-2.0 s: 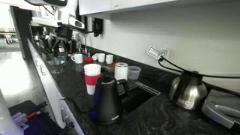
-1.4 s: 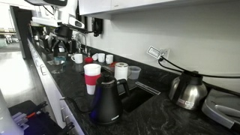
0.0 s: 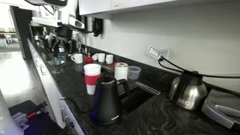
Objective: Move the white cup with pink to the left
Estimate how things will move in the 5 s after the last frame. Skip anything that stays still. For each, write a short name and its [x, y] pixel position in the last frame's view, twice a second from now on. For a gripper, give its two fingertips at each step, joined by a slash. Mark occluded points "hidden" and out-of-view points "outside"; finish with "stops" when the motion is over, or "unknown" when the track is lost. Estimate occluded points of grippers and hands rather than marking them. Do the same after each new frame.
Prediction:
gripper: [69, 61]/[56, 57] [69, 61]/[56, 57] [69, 61]/[56, 57] [69, 61]/[56, 57] [69, 61]/[56, 57] [69, 61]/[56, 57] [69, 61]/[56, 57] [69, 61]/[56, 57] [69, 61]/[56, 57] [84, 56]/[73, 54] [85, 56]/[74, 54]

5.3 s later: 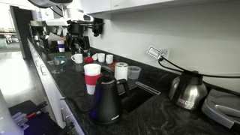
white cup with pink sleeve: [93, 79] [93, 79] [93, 79] [95, 78] [97, 77] [97, 77] [97, 77] [97, 77] [97, 77] [99, 76] [100, 70]
gripper: [85, 56]/[74, 54] [86, 58]/[76, 56] [87, 64]/[78, 61] [89, 67]/[79, 63] [92, 66]/[82, 63] [92, 65]/[81, 62] [92, 62]/[81, 60] [96, 65]/[85, 63] [96, 68]/[90, 66] [96, 68]/[95, 67] [98, 63]/[97, 63]

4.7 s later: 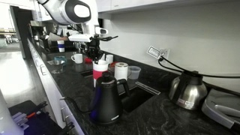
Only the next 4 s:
white cup with pink sleeve: [101, 74] [100, 65] [92, 58] [87, 55] [86, 53] [84, 55] [79, 56] [78, 58] [78, 58]
gripper: [97, 66]/[96, 66] [96, 58]/[95, 58] [86, 50]/[85, 50] [82, 50]/[81, 51] [81, 48]/[80, 48] [80, 48]/[79, 48] [72, 51]/[71, 51] [74, 54]/[73, 54] [78, 51]/[73, 53]

